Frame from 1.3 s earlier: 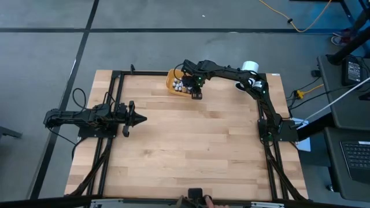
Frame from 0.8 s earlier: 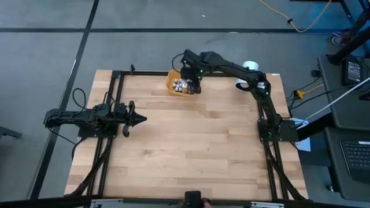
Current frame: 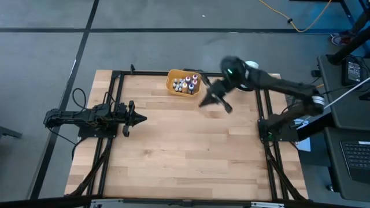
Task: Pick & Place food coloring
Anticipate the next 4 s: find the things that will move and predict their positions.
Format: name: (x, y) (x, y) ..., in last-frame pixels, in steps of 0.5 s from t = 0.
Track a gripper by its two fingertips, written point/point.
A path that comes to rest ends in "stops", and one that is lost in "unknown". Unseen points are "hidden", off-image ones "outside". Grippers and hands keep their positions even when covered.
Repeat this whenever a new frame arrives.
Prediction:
robot's right gripper: (200, 106)/(199, 106) (235, 119)/(235, 118) (249, 130)/(249, 130) (237, 133)/(237, 133) (236, 133)/(235, 132) stops

